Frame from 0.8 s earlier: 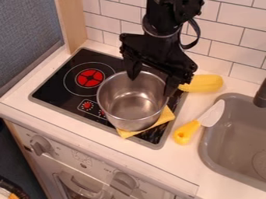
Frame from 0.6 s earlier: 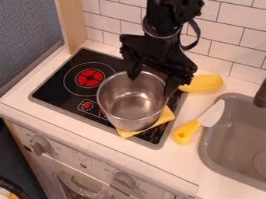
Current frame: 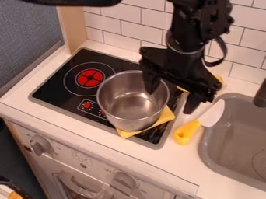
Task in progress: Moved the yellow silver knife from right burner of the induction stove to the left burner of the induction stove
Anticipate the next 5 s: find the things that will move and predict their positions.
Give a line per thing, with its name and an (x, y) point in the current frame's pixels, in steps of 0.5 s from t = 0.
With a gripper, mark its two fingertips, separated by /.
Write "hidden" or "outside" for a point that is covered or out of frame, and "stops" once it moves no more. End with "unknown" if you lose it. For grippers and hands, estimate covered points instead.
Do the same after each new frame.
toy knife with yellow handle: (199, 122) (199, 122) (199, 122) (199, 122) (199, 123) (199, 124) (196, 114) (186, 88) (177, 62) (123, 31) (78, 32)
black robot gripper: (150, 92)/(187, 113) (158, 117)/(194, 138) (162, 134)/(195, 154) (166, 139)/(195, 158) (169, 137)/(195, 153) (172, 135)/(195, 149) (170, 124)/(191, 136) (160, 100)/(181, 110) (150, 76)/(171, 85) (98, 46)/(118, 52) (55, 47)/(74, 51)

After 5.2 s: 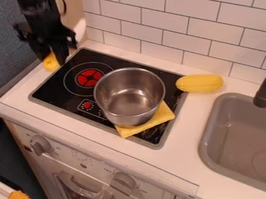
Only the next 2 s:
toy knife with yellow handle: (65, 45) (62, 67) (59, 81) stops
black robot gripper: (43, 59)/(62, 64) (42, 78)/(60, 83) (39, 91)/(61, 94) (36, 89)/(63, 92) (34, 80)/(63, 83)

